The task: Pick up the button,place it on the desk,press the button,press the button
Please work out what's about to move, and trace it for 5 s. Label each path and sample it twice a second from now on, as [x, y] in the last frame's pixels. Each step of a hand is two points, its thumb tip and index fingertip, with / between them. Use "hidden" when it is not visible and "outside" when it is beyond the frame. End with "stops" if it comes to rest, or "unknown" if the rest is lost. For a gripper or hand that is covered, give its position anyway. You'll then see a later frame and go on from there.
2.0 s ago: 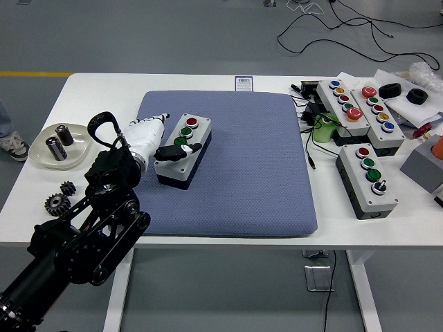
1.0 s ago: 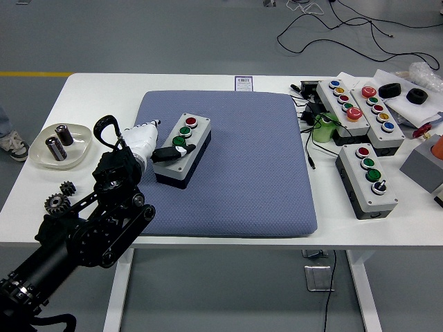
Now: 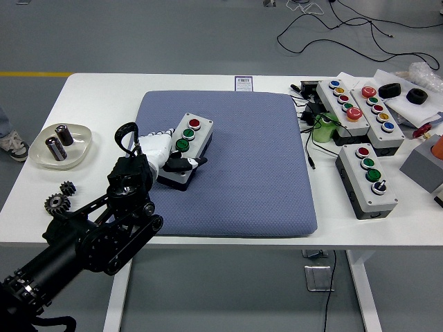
grey four-button control box: [185, 151] [184, 152] [181, 150] [179, 148] [186, 145] [208, 150] [227, 160] [240, 175] [243, 181] [241, 178] [239, 174]
white and black robot hand: [206, 160]/[174, 131] [204, 163]/[174, 131] [199, 158]/[170, 137] [194, 158]/[165, 139] [198, 150]/[169, 133] [216, 154]/[189, 133] [232, 165]/[209, 141] [240, 182]/[223, 153] [242, 188]/[227, 158] [236, 186]/[231, 146] [234, 176]/[236, 137]

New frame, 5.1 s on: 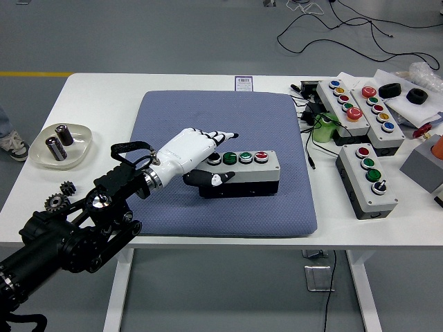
white and black robot hand: [234, 174]/[237, 136] [241, 164]/[247, 128] [258, 162]/[253, 140] [258, 167]/[250, 159] [256, 170]/[249, 162] [265, 169]/[258, 161] [278, 172]/[272, 162] [271, 176]/[264, 165] [258, 163]/[251, 154] [213, 126]/[202, 120] [162, 146]/[138, 141]

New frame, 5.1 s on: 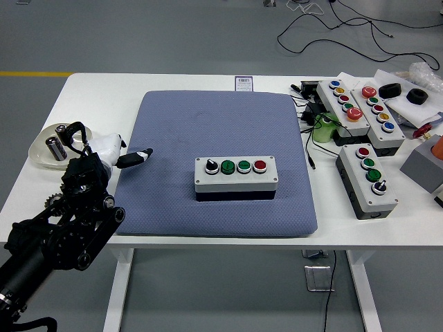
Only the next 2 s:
white and black robot hand: [152, 150]/[125, 145] [154, 155]/[127, 154] [154, 162]/[128, 157] [148, 167]/[125, 160] [147, 168]/[123, 161]

